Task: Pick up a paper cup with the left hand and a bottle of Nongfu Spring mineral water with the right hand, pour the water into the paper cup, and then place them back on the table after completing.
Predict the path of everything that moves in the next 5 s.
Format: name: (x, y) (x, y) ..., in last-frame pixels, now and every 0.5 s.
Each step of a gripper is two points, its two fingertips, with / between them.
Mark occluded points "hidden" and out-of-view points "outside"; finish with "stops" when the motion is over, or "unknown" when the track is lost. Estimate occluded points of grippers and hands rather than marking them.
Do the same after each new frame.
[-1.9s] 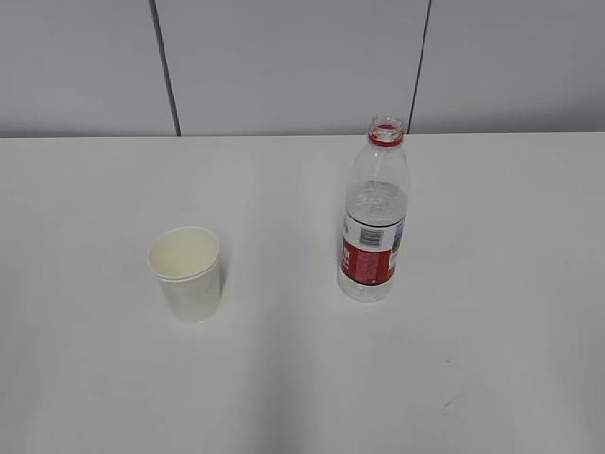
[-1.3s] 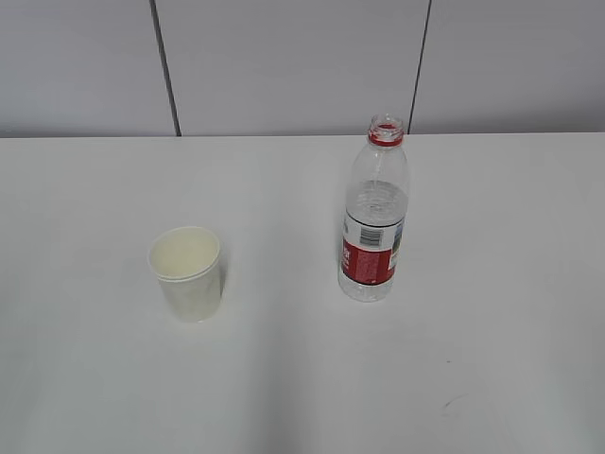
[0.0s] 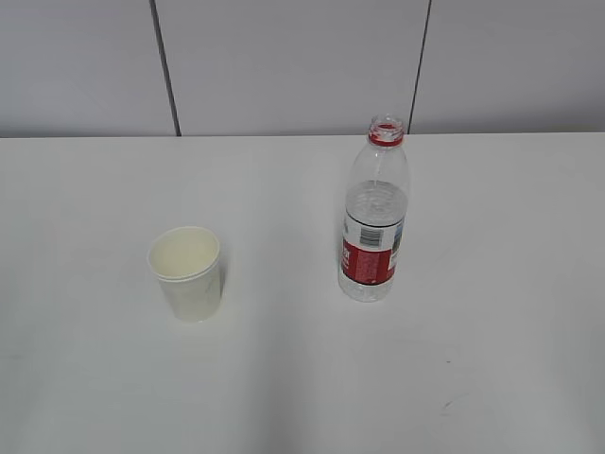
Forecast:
robot's left gripper: outside outside outside outside outside outside outside (11, 225)/(69, 242) (27, 238)/(82, 255) (33, 232)/(87, 252) (72, 275)/(118, 303)
robot's right gripper: outside outside outside outside outside outside outside outside (542, 221)/(601, 190) (493, 226)/(543, 196) (473, 251)/(518, 224)

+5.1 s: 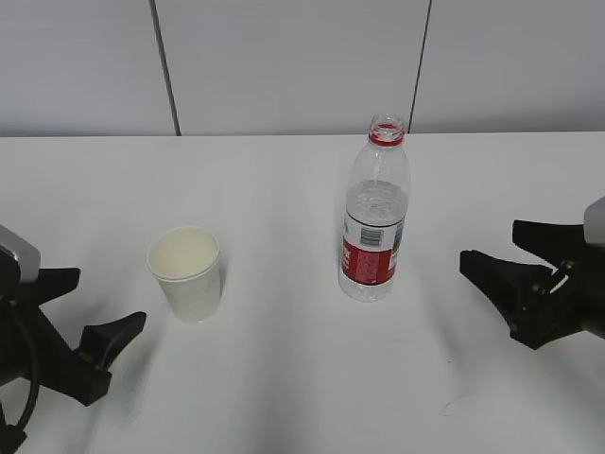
white paper cup: (187, 273) (187, 273) (187, 273) (187, 273) (187, 273) (185, 271) (185, 271) (186, 271) (186, 252) (207, 258) (232, 271)
clear water bottle with red label: (374, 214) (374, 214) (374, 214) (374, 214) (374, 214) (374, 214) (374, 213) (374, 213) (375, 212) (368, 195) (360, 175)
robot's left gripper: (88, 284)/(131, 315) (119, 329)/(157, 359) (151, 289)/(188, 315) (178, 269)/(212, 294) (184, 274)/(211, 294) (187, 276)/(211, 295) (187, 276)/(211, 295) (188, 277)/(212, 296) (189, 254)/(213, 274) (218, 252)/(238, 272) (257, 271)/(274, 298)
robot's right gripper: (468, 258)/(511, 232) (446, 261)/(486, 237) (441, 279)/(480, 255) (441, 278)/(479, 255) (435, 271)/(472, 246) (414, 265)/(448, 241) (377, 258)/(410, 228) (346, 246)/(377, 213) (348, 242)/(372, 218) (349, 233)/(368, 215) (343, 199)/(360, 175)

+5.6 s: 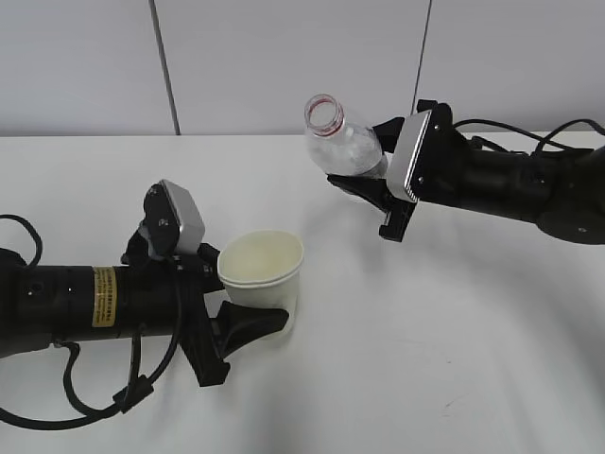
white paper cup: (262, 286) (282, 295) (293, 287) (295, 286) (295, 287) (295, 294) (295, 299) (295, 300) (294, 302) (295, 300) (289, 278)
clear water bottle with red label: (351, 150) (349, 153) (348, 160) (345, 165) (344, 167) (345, 166) (344, 164) (343, 161) (343, 160) (342, 157) (345, 142)
robot's left gripper: (265, 283)/(280, 314) (284, 293)/(295, 329) (299, 287)/(311, 323) (298, 285)/(311, 320) (298, 286)/(311, 321) (297, 295)/(308, 331) (296, 298)/(308, 334) (296, 299)/(307, 336) (295, 300)/(306, 337) (295, 300)/(306, 337) (292, 280)/(307, 313)
robot's right gripper: (336, 174)/(347, 141) (337, 170)/(345, 135) (337, 170)/(342, 134) (339, 168)/(341, 133) (340, 167)/(340, 134) (342, 163)/(341, 131) (344, 159)/(342, 128) (342, 153)/(341, 122) (342, 152)/(341, 120) (342, 149)/(341, 118) (338, 151)/(345, 116)

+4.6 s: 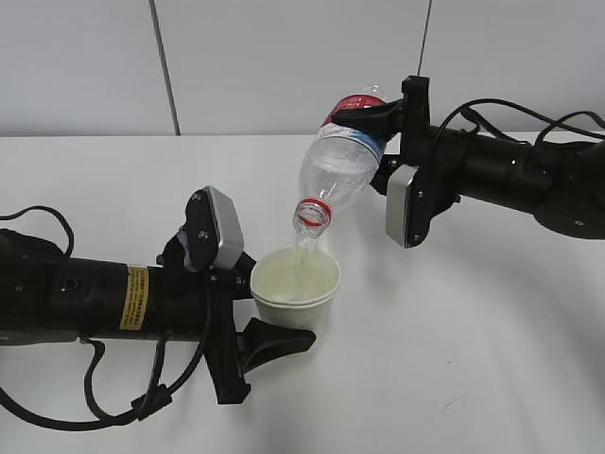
white paper cup: (295, 300) (287, 271) (247, 233) (213, 227) (210, 241) (211, 243) stops
clear water bottle with red label: (342, 157) (347, 136) (365, 132) (389, 139) (396, 147) (392, 160) (387, 173) (386, 180) (389, 180) stops
robot's left gripper: (296, 299)/(307, 335) (290, 273)/(305, 305) (260, 238)/(280, 264) (212, 224)/(233, 244) (216, 244)/(237, 263) (216, 247)/(236, 267) (205, 247)/(234, 270) (184, 257)/(219, 281) (154, 257)/(190, 279) (77, 225)/(121, 242) (52, 213)/(98, 225)
robot's right gripper: (341, 150)/(341, 118) (337, 151)/(347, 116) (337, 166)/(353, 141) (365, 161)/(385, 145) (368, 180)/(389, 167) (368, 198)/(387, 184) (357, 210)/(387, 187) (360, 223)/(392, 196) (408, 229)/(445, 206) (476, 207)/(520, 197) (499, 185)/(544, 180)

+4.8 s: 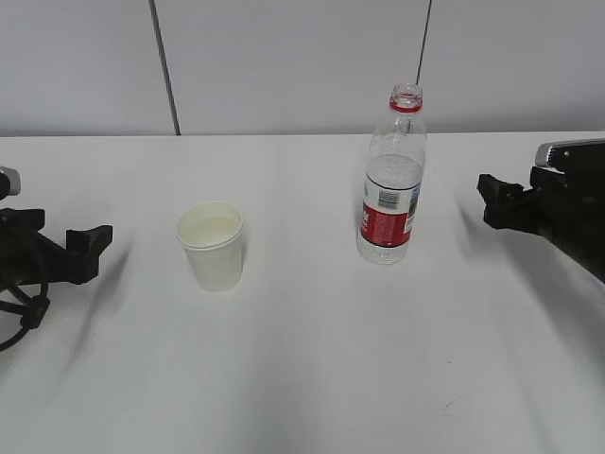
robot's left gripper: (57, 220)/(103, 232) (20, 202)/(68, 213) outside/(30, 231) outside outside outside outside stops
robot's right gripper: (489, 187)/(534, 181) (512, 188)/(558, 184) (527, 197)/(573, 191) (534, 206)/(581, 203) (579, 213)/outside outside outside (561, 322)/outside outside stops

